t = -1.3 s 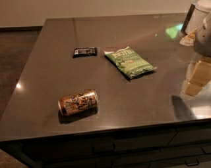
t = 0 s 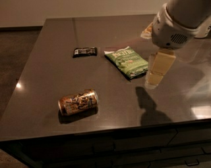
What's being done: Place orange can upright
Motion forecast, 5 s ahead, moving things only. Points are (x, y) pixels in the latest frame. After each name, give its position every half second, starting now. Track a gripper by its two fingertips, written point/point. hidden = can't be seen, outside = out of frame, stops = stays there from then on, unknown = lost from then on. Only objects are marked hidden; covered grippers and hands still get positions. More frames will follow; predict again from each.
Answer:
orange can: (78, 103) (78, 103) (78, 103) (78, 103) (78, 103) (78, 101) (77, 99) (75, 94) (64, 84) (50, 75) (42, 76)
robot gripper: (149, 87)/(142, 36) (127, 91)/(113, 42) (111, 103)/(95, 56) (101, 117)/(85, 72) (97, 127)/(78, 84) (91, 122)/(77, 87) (85, 116)/(76, 90) (79, 109)/(74, 88) (66, 99)/(63, 77) (51, 92)/(48, 69) (39, 92)/(38, 69)

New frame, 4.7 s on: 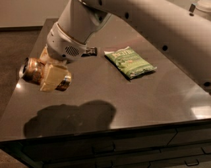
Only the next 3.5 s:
orange can: (45, 74) (43, 76) (45, 77) (47, 78) (48, 79) (52, 80) (53, 81) (53, 83)
robot gripper: (45, 91)/(43, 68) (38, 91)/(39, 68) (37, 89)/(40, 68) (38, 88)/(43, 69) (38, 87)/(44, 70) (42, 88)/(48, 70) (45, 96)/(50, 66) (48, 104)/(52, 62)

